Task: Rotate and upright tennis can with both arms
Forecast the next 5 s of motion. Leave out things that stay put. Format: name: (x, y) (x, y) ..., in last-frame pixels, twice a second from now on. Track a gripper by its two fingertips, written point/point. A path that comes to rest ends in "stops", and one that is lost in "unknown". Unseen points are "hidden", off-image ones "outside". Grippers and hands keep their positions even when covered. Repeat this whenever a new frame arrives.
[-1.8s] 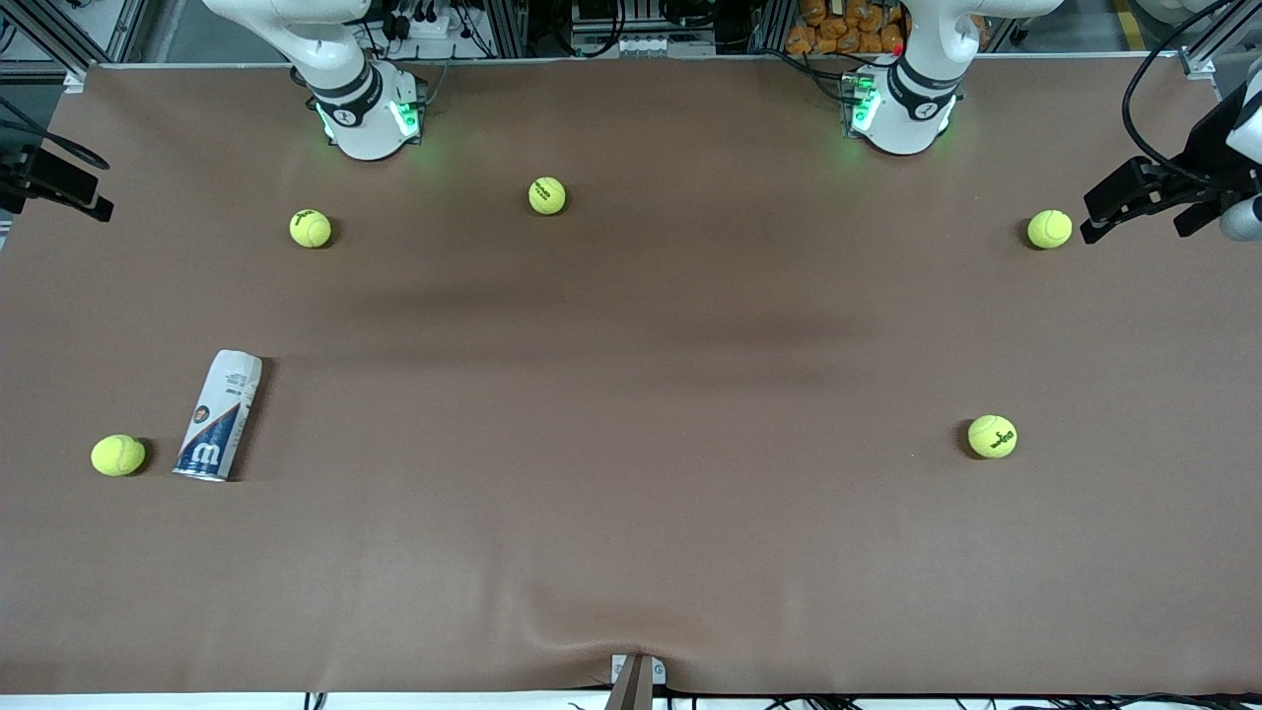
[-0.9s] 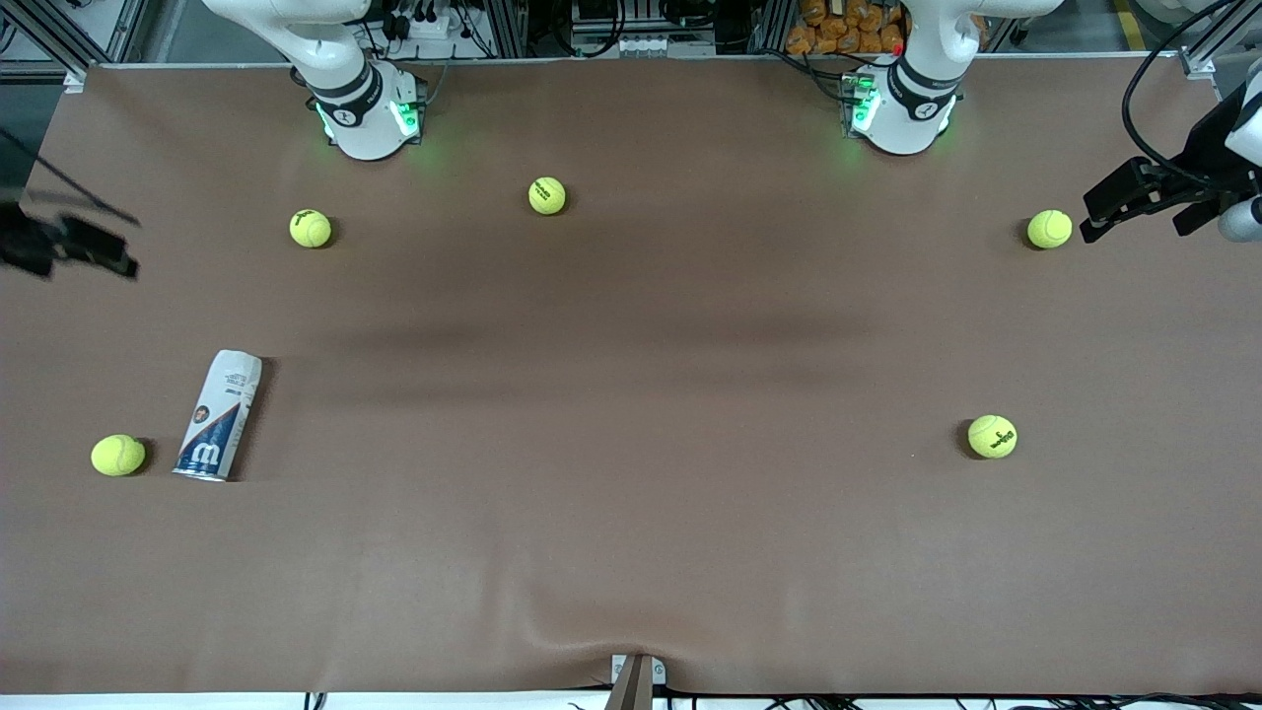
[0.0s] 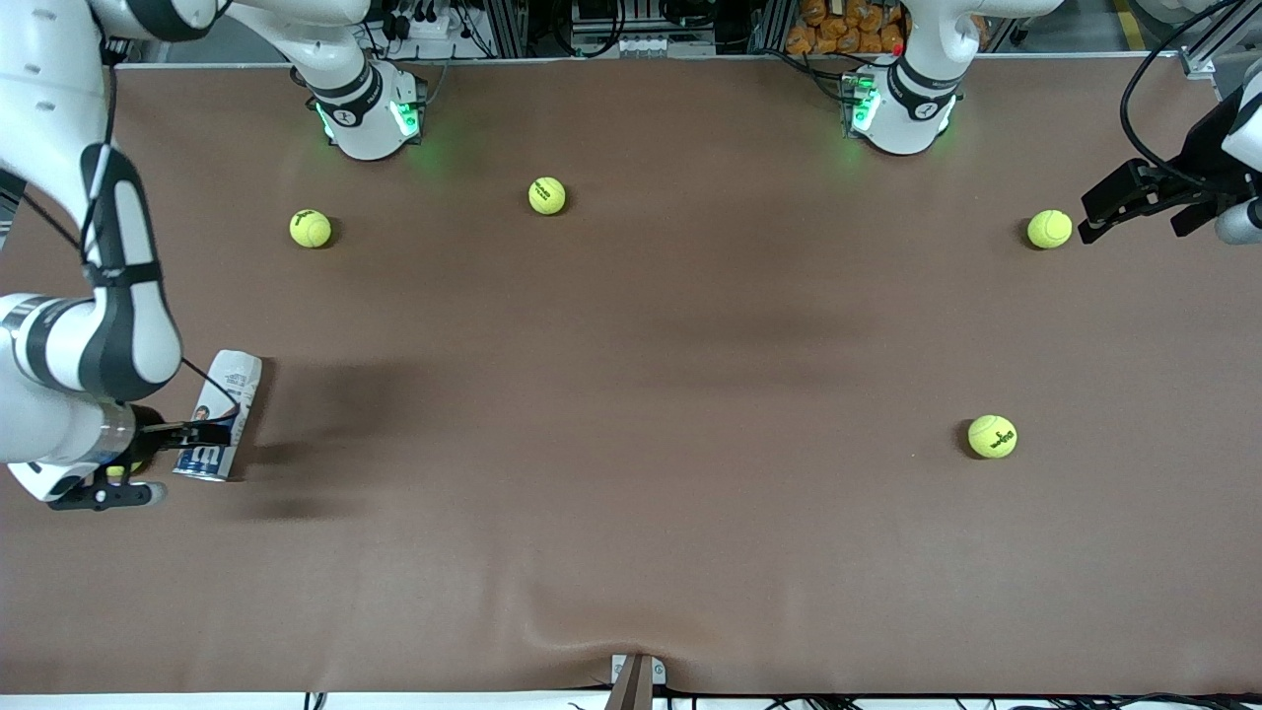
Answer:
white and blue tennis can: (219, 414) (219, 414) (219, 414) (219, 414) (220, 414) (222, 423) (266, 448) (417, 450) (546, 415) (602, 391) (603, 391)
robot's right gripper: (166, 444)/(224, 441) (154, 437)/(206, 434) (180, 437)/(227, 435) (197, 435)/(243, 427) (201, 433)/(245, 424) (202, 441)/(243, 425) (235, 475)/(273, 444) (398, 481)/(425, 436) (547, 430)/(557, 379) (608, 406)/(606, 357) (604, 411)/(601, 361)

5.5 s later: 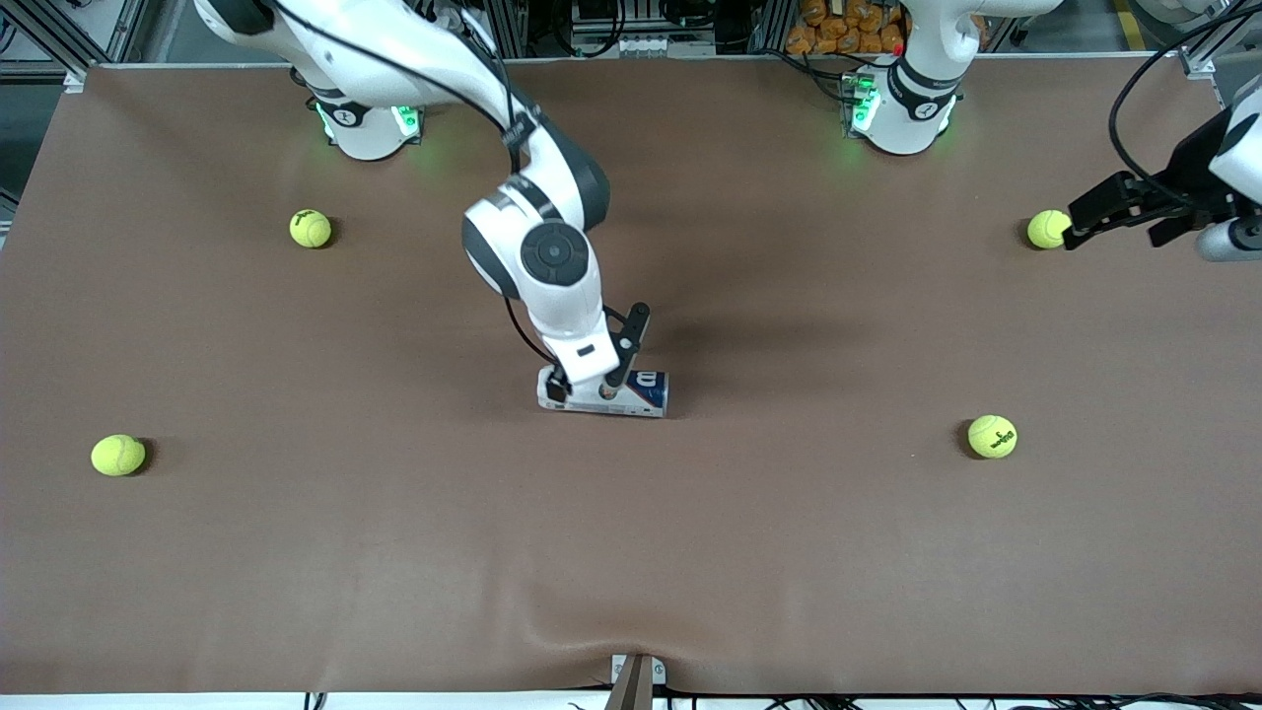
white and blue tennis can: (603, 391) (603, 391) (603, 391) (603, 391) (603, 391) (603, 391) (603, 391) (602, 399) (611, 405) (641, 384) (638, 352)
robot's left gripper: (1068, 243)/(1148, 239) (937, 288)/(993, 291) (792, 357)/(834, 354) (716, 391)/(747, 388) (687, 398)/(702, 400) (667, 393)/(679, 398) (649, 390)/(656, 395) (638, 401)/(639, 401) (645, 408)/(646, 408) (667, 391)/(668, 392) (671, 361)/(673, 361)
robot's right gripper: (567, 390)/(587, 340) (432, 402)/(486, 364) (185, 355)/(261, 336) (47, 255)/(128, 248) (40, 222)/(115, 224) (19, 215)/(102, 223) (28, 211)/(114, 217) (36, 220)/(123, 225) stops

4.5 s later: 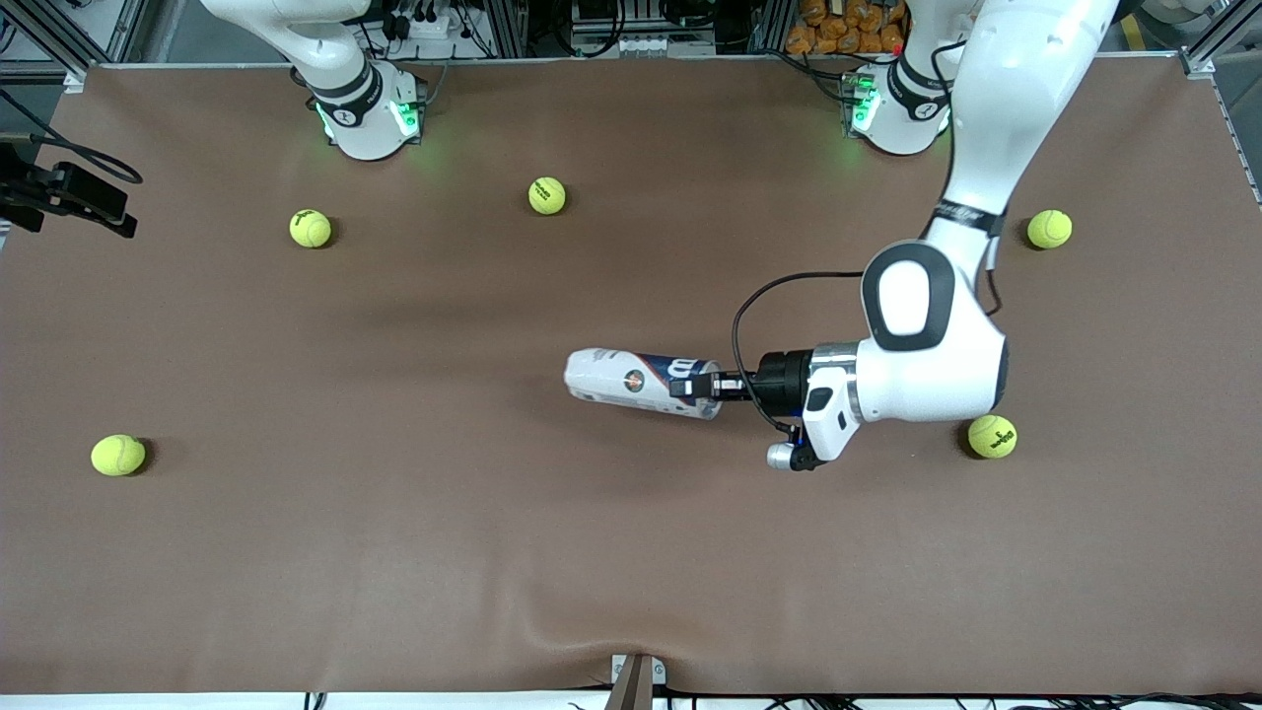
white and blue tennis can: (643, 383) (638, 350) (634, 323) (639, 333) stops
robot's left gripper: (669, 390)/(670, 390) (667, 358)/(669, 358) (623, 320)/(625, 320) (616, 329)/(618, 328) (599, 336)/(634, 331) (627, 326)/(694, 313) (810, 349)/(886, 329) (1000, 339)/(1087, 329) (1080, 279)/(1169, 271) (1073, 254)/(1162, 246) (1075, 240)/(1164, 232)

